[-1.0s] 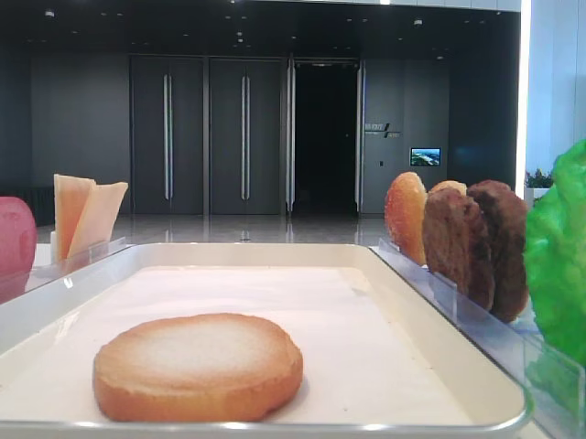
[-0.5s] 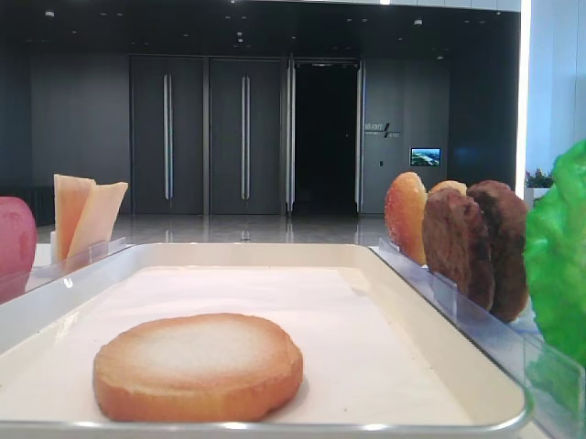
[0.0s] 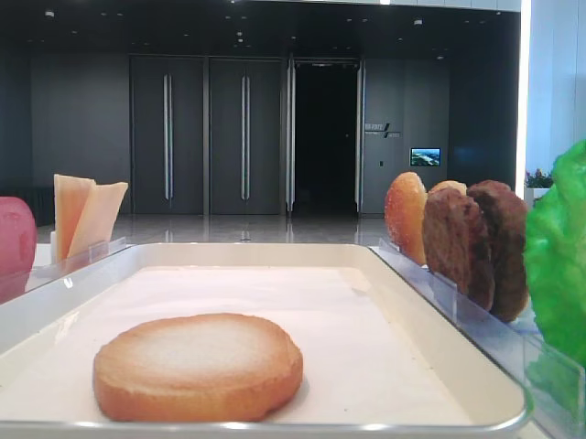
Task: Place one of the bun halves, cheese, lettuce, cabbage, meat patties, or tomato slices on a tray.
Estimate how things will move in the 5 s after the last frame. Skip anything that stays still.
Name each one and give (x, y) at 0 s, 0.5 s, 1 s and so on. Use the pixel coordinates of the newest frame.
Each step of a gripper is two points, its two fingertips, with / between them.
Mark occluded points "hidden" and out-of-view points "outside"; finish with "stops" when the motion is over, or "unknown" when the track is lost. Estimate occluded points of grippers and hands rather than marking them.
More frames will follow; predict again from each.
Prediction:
green lettuce leaf: (571, 258) (571, 258) (571, 258) (571, 258) (571, 258) (571, 258) (571, 258) (571, 258) (571, 258) (497, 187) (409, 102)

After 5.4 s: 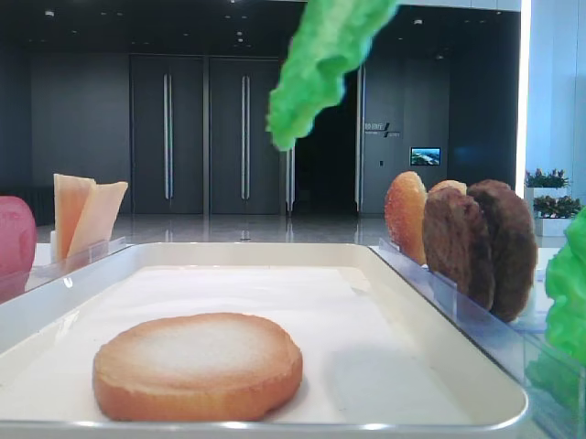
green lettuce leaf: (339, 35) (128, 103) (82, 194) (119, 238) (151, 279) (176, 317) (194, 348) stops
black robot gripper: outside (185, 0)/(201, 16) (138, 87)/(157, 114) (167, 137)/(185, 161) (200, 179)/(219, 198) (226, 182)/(272, 216) (233, 157)/(323, 225) outside outside outside outside

